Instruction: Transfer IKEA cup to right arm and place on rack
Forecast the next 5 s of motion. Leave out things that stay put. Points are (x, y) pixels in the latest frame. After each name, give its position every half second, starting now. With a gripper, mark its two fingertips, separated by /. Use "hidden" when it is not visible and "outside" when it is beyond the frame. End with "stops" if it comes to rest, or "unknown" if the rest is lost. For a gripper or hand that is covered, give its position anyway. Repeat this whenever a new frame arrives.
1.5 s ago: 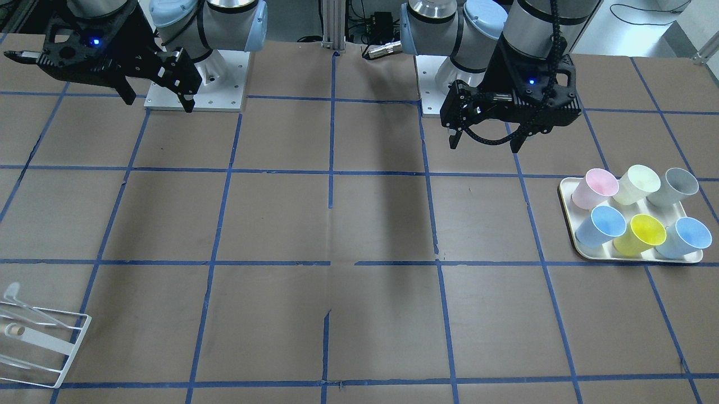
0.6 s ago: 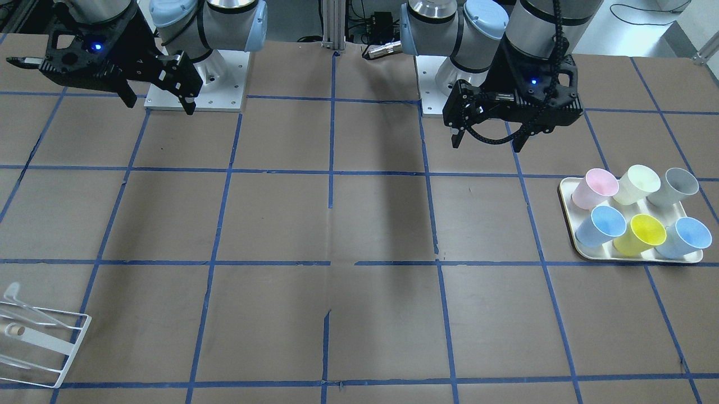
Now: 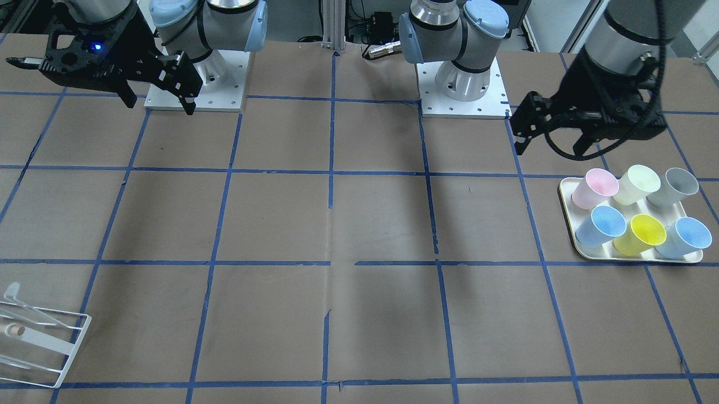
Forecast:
light blue cup: (684, 238) (684, 238) (684, 238) (684, 238) (684, 238) (683, 238) (683, 237) (685, 235) (684, 226) (676, 192) (623, 161)
robot's left gripper: (571, 154)/(518, 151) (650, 174)/(599, 161) (702, 205)/(656, 187) outside/(685, 208) outside/(694, 223) outside/(684, 230) (710, 248)/(681, 235) (696, 244)/(691, 242) (703, 237)/(702, 237) (705, 208)/(704, 207) (637, 159)/(636, 158)
robot's right gripper: (190, 111)/(137, 105) (192, 112)/(139, 106) (193, 113)/(140, 107) (193, 113)/(141, 107) (194, 113)/(141, 107) (196, 113)/(143, 108) (208, 116)/(156, 117) (258, 109)/(214, 123) (298, 73)/(267, 105) (297, 73)/(288, 109) (285, 83)/(289, 113)

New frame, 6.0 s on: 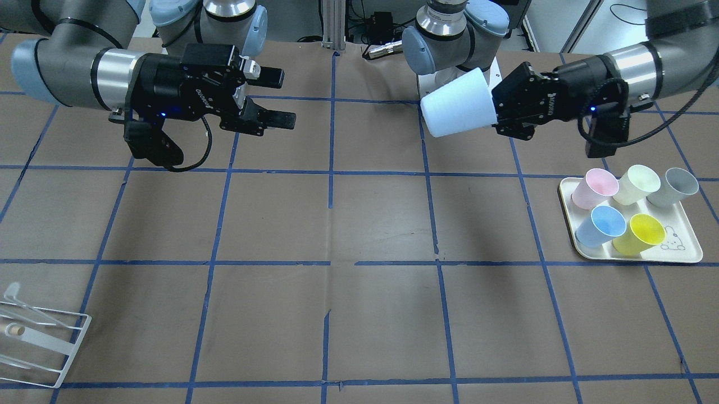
light blue cup: (460, 104) (401, 98) (355, 92) (335, 86) (330, 86) (326, 86) (323, 86) (312, 94) (288, 116) (244, 146) (190, 180)
robot's left gripper: (464, 123)/(463, 121) (389, 112)/(389, 111) (351, 112)/(351, 111) (334, 106)/(334, 105) (329, 103)/(329, 102) (327, 102)/(327, 97) (341, 116)/(340, 73) (409, 127)/(405, 87) (452, 112)/(427, 78) (461, 128)/(414, 112) (493, 146)/(439, 139)
robot's right gripper: (284, 81)/(295, 118) (284, 82)/(299, 119) (299, 73)/(311, 111) (304, 73)/(315, 110) (319, 74)/(326, 102) (320, 75)/(327, 101) (315, 76)/(322, 102) (309, 77)/(317, 102) (279, 101)/(288, 123) (255, 143)/(248, 156) (199, 175)/(179, 175)

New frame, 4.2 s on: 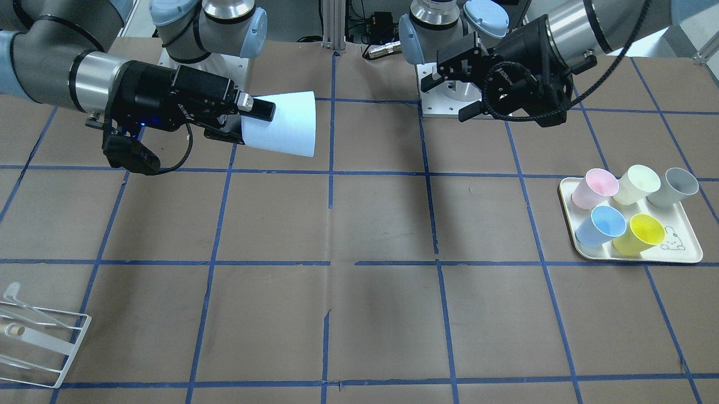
light blue cup: (280, 123) (226, 157) (172, 187) (115, 211) (58, 235) (17, 256) (16, 273) (16, 282) (17, 289) (20, 293) (23, 297)
robot's left gripper: (457, 116)/(423, 89) (469, 133)/(419, 121) (503, 147)/(448, 141) (513, 146)/(458, 141) stops
robot's right gripper: (274, 114)/(279, 134) (240, 158)/(227, 166) (177, 178)/(151, 176) (105, 195)/(64, 196) (47, 232)/(2, 233) (24, 248)/outside (24, 266)/outside (20, 275)/outside (24, 282)/outside (30, 290)/outside (36, 294)/outside

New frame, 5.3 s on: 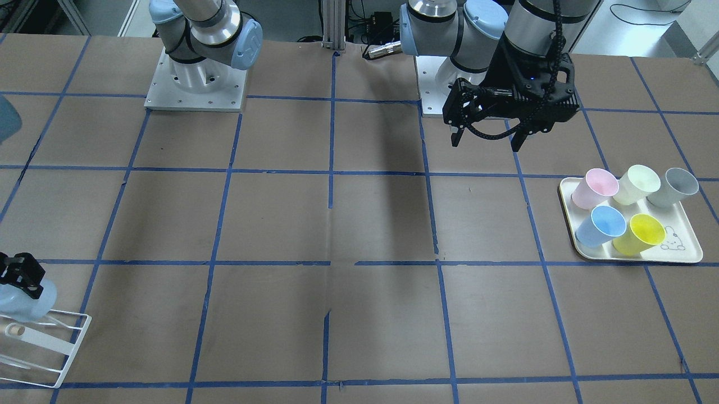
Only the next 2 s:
robot's right gripper: (39, 293)/outside (40, 282)/outside (48, 218)/outside (111, 146)/(54, 142) (181, 122)/(125, 119)

